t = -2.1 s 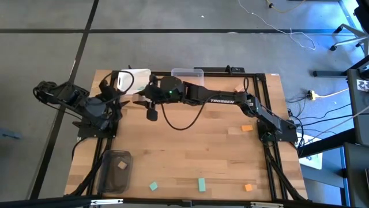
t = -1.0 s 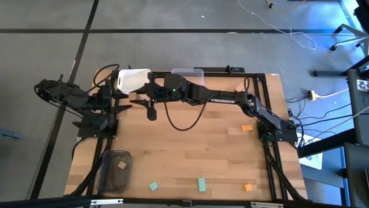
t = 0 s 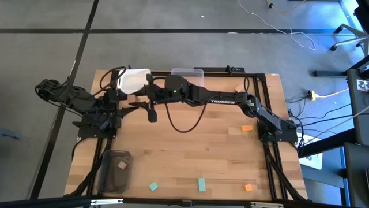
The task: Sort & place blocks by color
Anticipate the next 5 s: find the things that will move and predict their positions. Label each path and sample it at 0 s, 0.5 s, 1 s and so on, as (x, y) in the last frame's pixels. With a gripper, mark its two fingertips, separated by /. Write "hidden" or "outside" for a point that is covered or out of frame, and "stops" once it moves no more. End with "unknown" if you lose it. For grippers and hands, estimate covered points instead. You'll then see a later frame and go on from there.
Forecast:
wooden block: (131, 99) (132, 101) (130, 100) (127, 97) (125, 95) hidden hidden hidden hidden hidden (120, 182)
robot's left gripper: (138, 98)/(139, 107) (141, 101)/(142, 107) (142, 101)/(143, 107) (139, 99)/(141, 105) (131, 98)/(132, 103) (116, 139)/(116, 143) (114, 160)/(115, 165) (114, 178)/(116, 183) (115, 183)/(117, 188) (115, 181)/(117, 188) (117, 157)/(120, 164)
robot's right gripper: (129, 102)/(129, 96) (129, 105)/(129, 98) (129, 105)/(129, 98) (130, 107)/(130, 96) (143, 105)/(142, 94) (152, 95)/(152, 85) (153, 94)/(153, 84) (154, 94)/(153, 84) (153, 94)/(153, 83) (154, 94)/(154, 84) (177, 83)/(179, 73)

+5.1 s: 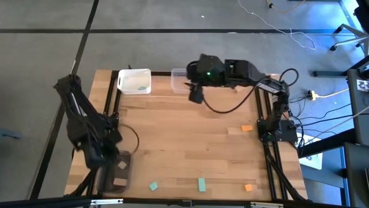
robot's left gripper: (118, 149)/(121, 156) (122, 124)/(126, 129) (125, 115)/(128, 120) (125, 105)/(129, 110) (123, 98)/(128, 102) stops
robot's right gripper: (185, 84)/(187, 74) (204, 91)/(208, 84) (211, 75)/(218, 70) (228, 80)/(236, 78) (230, 83)/(237, 85) (234, 83)/(240, 87) (236, 86)/(241, 91) (235, 90)/(240, 95) (237, 88)/(242, 92) (239, 88)/(242, 91) (231, 88)/(235, 90)

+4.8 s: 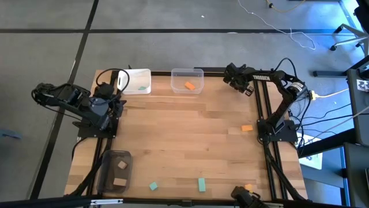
robot's left gripper: (122, 97)/(127, 101) (122, 97)/(127, 102) (123, 97)/(128, 101) (135, 93)/(138, 95) (152, 87)/(155, 89) (166, 84)/(170, 86) (173, 84)/(176, 86) (176, 87)/(179, 89) (176, 86)/(178, 87) stops
robot's right gripper: (235, 87)/(239, 89) (224, 90)/(228, 91) (198, 86)/(201, 82) (178, 82)/(181, 76) (175, 86)/(177, 81) (174, 89)/(176, 83) stops

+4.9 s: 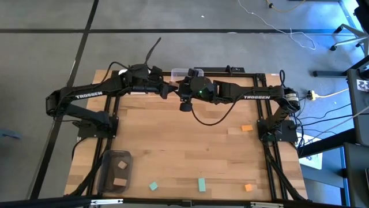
wooden block: (174, 86) (170, 90) (146, 109) hidden hidden hidden hidden hidden hidden (116, 175) (116, 175)
robot's left gripper: (175, 85)/(177, 87) (168, 89)/(170, 91) (144, 109)/(146, 110) (112, 139)/(115, 142) (104, 152)/(107, 156) (108, 166)/(111, 170) (110, 175)/(113, 179) (111, 173)/(114, 178) (108, 173)/(111, 178) (113, 158)/(116, 163) (136, 150)/(138, 155)
robot's right gripper: (174, 92)/(176, 83) (177, 86)/(179, 78) (186, 76)/(190, 67) (188, 74)/(192, 65) (188, 74)/(192, 65) (188, 74)/(192, 65) (188, 75)/(193, 66) (188, 75)/(193, 67) (188, 75)/(193, 67) (194, 86)/(198, 78) (211, 123)/(210, 114)

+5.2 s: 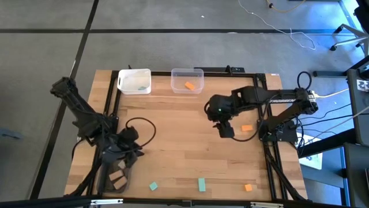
teal cube: (153, 186) (153, 186) (153, 186) (153, 186) (153, 186) (153, 186) (153, 186) (155, 188) (155, 185) (160, 176) hidden
robot's left gripper: (142, 150)/(144, 155) (140, 169)/(139, 175) (149, 186)/(147, 192) (154, 179)/(154, 186) (153, 182)/(154, 188) (152, 184)/(153, 190) (152, 184)/(154, 190) (153, 183)/(155, 189) (151, 178)/(153, 183) (155, 168)/(158, 173) (154, 144)/(157, 149)
robot's right gripper: (214, 128)/(212, 119) (216, 135)/(213, 126) (211, 133)/(209, 124) (211, 131)/(209, 122) (210, 129)/(209, 120) (210, 129)/(208, 120) (209, 127)/(208, 117) stops

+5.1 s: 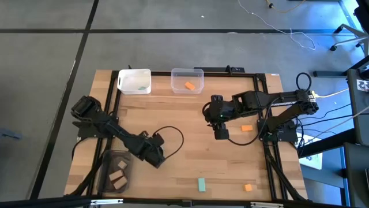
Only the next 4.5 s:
robot's right gripper: (208, 126)/(207, 117) (208, 126)/(207, 117) (211, 137)/(207, 129) stops

